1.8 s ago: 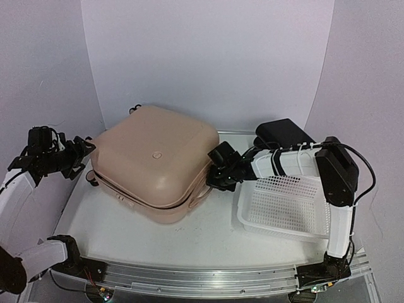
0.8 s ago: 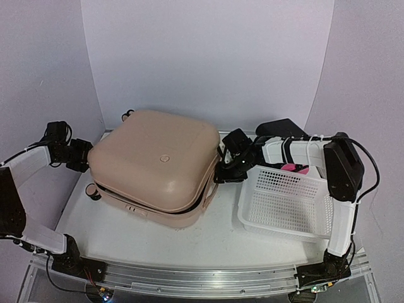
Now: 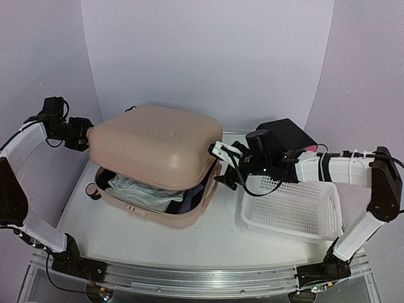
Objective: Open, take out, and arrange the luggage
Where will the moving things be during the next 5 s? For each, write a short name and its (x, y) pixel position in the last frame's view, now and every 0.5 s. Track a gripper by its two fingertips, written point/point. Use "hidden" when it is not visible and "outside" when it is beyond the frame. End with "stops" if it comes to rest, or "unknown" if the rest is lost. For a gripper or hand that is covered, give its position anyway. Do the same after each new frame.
pink hard-shell suitcase: (156, 165) (154, 161) (152, 153) (150, 140) (150, 141) (150, 141) (151, 140) (152, 138) (153, 136) (153, 133) (152, 130)
white shirt with blue print: (149, 184) (149, 182) (149, 180) (149, 176) (149, 176) (149, 176) (149, 176) (149, 176) (149, 176) (149, 176) (145, 173)
folded dark jeans: (157, 187) (157, 185) (156, 182) (154, 179) (154, 179) (154, 179) (154, 179) (154, 179) (154, 179) (154, 179) (150, 176)
robot's left gripper: (90, 143)/(93, 126) (91, 118)/(90, 100) (88, 116)/(86, 99) (79, 98)/(87, 78) (58, 107)/(73, 93) (111, 118)/(114, 92) (141, 102)/(140, 85) (135, 86)/(135, 83) (146, 73)/(146, 71) (149, 68)/(150, 66) (149, 56)/(150, 54)
robot's right gripper: (216, 178)/(226, 153) (203, 153)/(219, 132) (198, 134)/(205, 129) (202, 112)/(203, 112) (199, 110)/(200, 110) (199, 110)/(199, 110) (198, 111)/(199, 111) (193, 126)/(212, 122) (207, 194)/(219, 176) (196, 207)/(198, 189) (188, 202)/(188, 196)

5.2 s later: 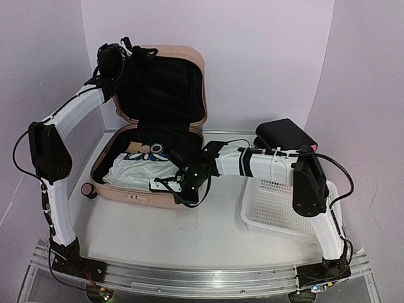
pink hard-shell suitcase: (151, 128) (146, 124) (144, 121) stops
white plastic basket: (290, 205) (290, 205) (290, 205) (290, 205) (290, 205) (290, 205) (290, 205) (286, 206) (259, 206) (247, 205) (247, 205)
white shirt with blue print: (143, 172) (140, 167) (139, 165) stops
folded dark jeans: (149, 175) (146, 170) (145, 167) stops
robot's left gripper: (154, 53)/(155, 52) (147, 49)/(149, 48) (144, 49)/(145, 47) (125, 70)/(142, 60) (131, 68)/(141, 56) (130, 115)/(139, 103) (130, 153)/(146, 146) (147, 165)/(165, 163) (146, 167)/(165, 166) (157, 164)/(177, 172) (153, 170)/(163, 176)
robot's right gripper: (178, 201)/(178, 198) (173, 194)/(172, 191) (173, 189)/(173, 187) (173, 188)/(173, 186) (175, 190)/(181, 170) (198, 176)/(213, 158) (240, 188)/(264, 178) (229, 203)/(252, 199) (189, 229)/(209, 219) (201, 196)/(225, 185) (208, 196)/(231, 184)

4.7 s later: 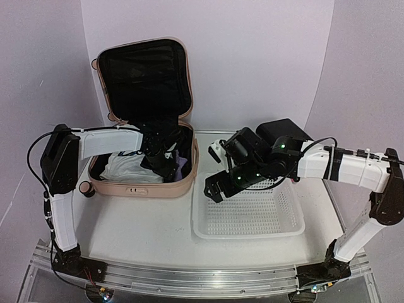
white shirt with blue print: (138, 165) (136, 165) (135, 165) (134, 165) (133, 166) (132, 166) (132, 166) (131, 167) (131, 167) (138, 166) (166, 171)
robot's left gripper: (153, 168)/(171, 177) (151, 171)/(158, 174) (153, 170)/(154, 170) (150, 165)/(152, 165) (151, 169)/(153, 169) (152, 168)/(153, 168) (152, 168)/(154, 168) (152, 169)/(154, 169) (140, 161)/(154, 161) (123, 141)/(141, 141) (128, 148)/(146, 149)
robot's right gripper: (206, 193)/(230, 181) (207, 198)/(230, 185) (200, 191)/(224, 182) (169, 151)/(192, 160) (156, 153)/(171, 169) (154, 152)/(165, 168) (154, 152)/(162, 165) (152, 161)/(158, 171) (153, 161)/(154, 162) (159, 156)/(160, 158) (188, 159)/(189, 161)

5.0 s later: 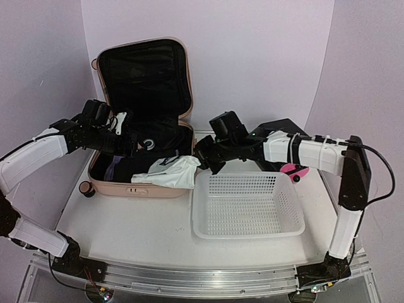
white shirt with blue print: (169, 172) (193, 185) (217, 200) (236, 209) (246, 210) (248, 210) (251, 210) stops
robot's left gripper: (129, 148)/(146, 149) (134, 151)/(151, 151) (137, 152)/(153, 151) (137, 152)/(154, 151) (138, 152)/(154, 151) (137, 154)/(153, 153) (154, 162)/(172, 163) (159, 166)/(175, 170) (158, 165)/(174, 169) (159, 167)/(177, 172) (163, 167)/(170, 169)
robot's right gripper: (190, 160)/(191, 162) (222, 174)/(223, 176) (246, 195)/(248, 196) (261, 206)/(263, 206) (268, 207)/(273, 207) (285, 196)/(298, 195) (280, 218)/(287, 217) (275, 189)/(293, 190) (262, 187)/(281, 189) (261, 186)/(280, 190) (251, 180)/(270, 184)

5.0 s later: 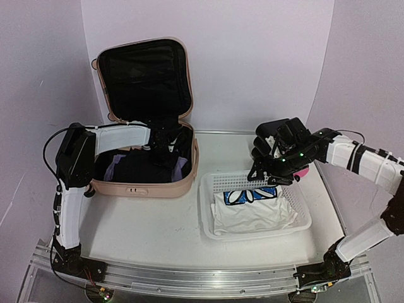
folded dark jeans: (143, 167) (141, 167) (138, 167) (138, 167) (138, 167) (141, 169) (148, 169) (173, 171) (194, 175) (200, 161) (178, 171)
robot's left gripper: (164, 167)/(170, 169) (160, 161)/(162, 162) (158, 162)/(160, 162) (157, 163)/(160, 163) (159, 164)/(161, 165) (145, 154)/(160, 156) (119, 141)/(136, 143) (126, 147)/(143, 149) (132, 150)/(147, 151) (137, 152)/(152, 152) (132, 148)/(148, 148)
robot's right gripper: (248, 179)/(268, 183) (201, 151)/(220, 161) (163, 148)/(178, 161) (158, 155)/(168, 165) (155, 155)/(163, 166) (159, 162)/(160, 164) (164, 158)/(166, 161) (201, 164)/(203, 166) (222, 173)/(224, 176) (213, 138)/(214, 141) (178, 142)/(180, 145)

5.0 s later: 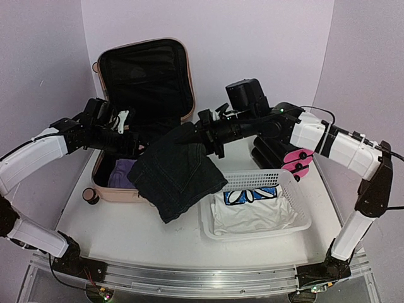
white plastic basket: (253, 205) (253, 205) (255, 205) (261, 204) (265, 204) (274, 204) (282, 201) (282, 201) (293, 200) stops
white shirt with blue print: (252, 210) (252, 210) (254, 210) (260, 210) (264, 210) (273, 209) (281, 207) (281, 206) (290, 206) stops
folded dark jeans: (175, 172) (194, 193) (216, 188) (229, 191) (237, 194) (248, 197) (258, 196) (258, 193) (271, 190) (270, 185) (293, 158)
robot's left gripper: (132, 147)/(147, 148) (124, 142)/(140, 143) (126, 145)/(142, 146) (129, 149)/(145, 150) (132, 151)/(148, 152) (133, 151)/(149, 152) (149, 160)/(164, 160) (185, 169)/(198, 167) (189, 169)/(202, 167) (194, 171)/(207, 168) (212, 179)/(226, 175)
robot's right gripper: (177, 144)/(178, 147) (196, 167)/(198, 170) (231, 163)/(232, 166) (249, 172)/(250, 175) (255, 189)/(256, 191) (264, 193)/(266, 195) (271, 191)/(273, 191) (272, 178)/(274, 178) (285, 173)/(287, 173) (278, 159)/(279, 160) (301, 132)/(302, 134)

